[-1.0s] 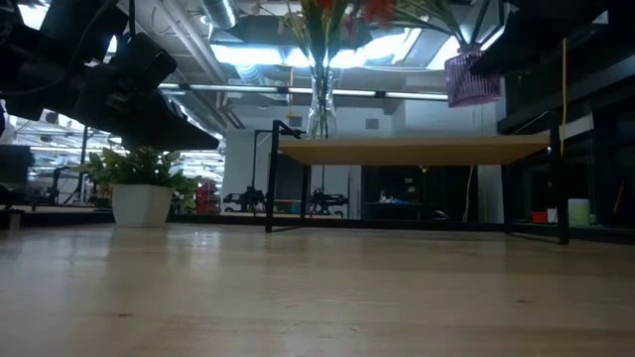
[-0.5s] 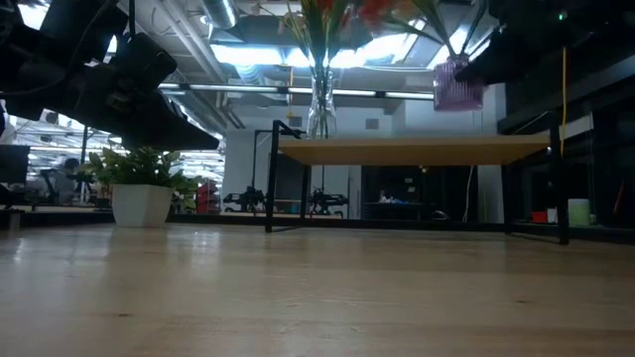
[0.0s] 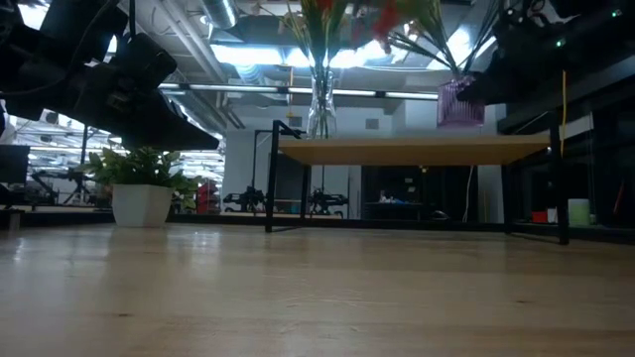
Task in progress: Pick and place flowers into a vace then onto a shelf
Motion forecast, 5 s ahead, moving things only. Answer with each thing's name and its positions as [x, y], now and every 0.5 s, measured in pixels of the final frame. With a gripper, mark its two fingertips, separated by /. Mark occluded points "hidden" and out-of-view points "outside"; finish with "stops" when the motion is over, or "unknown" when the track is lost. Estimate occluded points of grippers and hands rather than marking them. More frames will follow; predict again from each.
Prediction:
purple ribbed glass vase: [461, 102] [458, 114] stops
robot's left gripper: [217, 145]/[217, 145] [217, 145]/[217, 145] [217, 145]/[217, 145] [217, 145]/[217, 145] [217, 145]/[217, 145] [217, 145]/[217, 145] [225, 122]/[225, 122] [218, 84]/[218, 84] [190, 72]/[190, 71] [178, 84]/[178, 84] [168, 85]/[168, 85]
robot's right gripper: [461, 100]/[465, 105] [460, 116]/[464, 120] [456, 120]/[461, 124] [454, 119]/[463, 126] [467, 116]/[474, 125] [483, 109]/[486, 122] [492, 92]/[492, 106] [482, 93]/[481, 97] [461, 64]/[460, 65] [433, 87]/[433, 88] [439, 89]/[438, 90]

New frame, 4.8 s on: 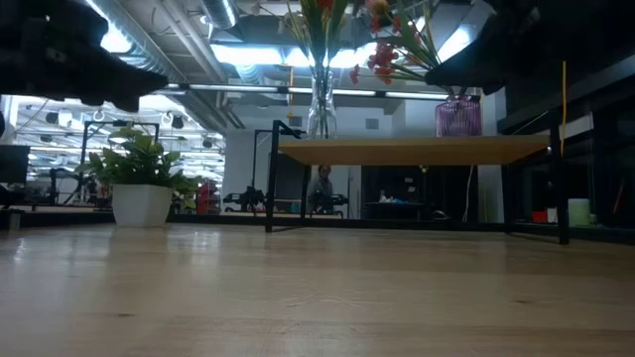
robot's left gripper: [168, 85]/[168, 85] [174, 91]/[174, 91] stops
robot's right gripper: [427, 85]/[427, 85] [474, 86]/[473, 86] [500, 96]/[499, 97] [503, 105]/[502, 106] [503, 105]/[501, 106] [507, 102]/[505, 103] [523, 104]/[520, 105] stops

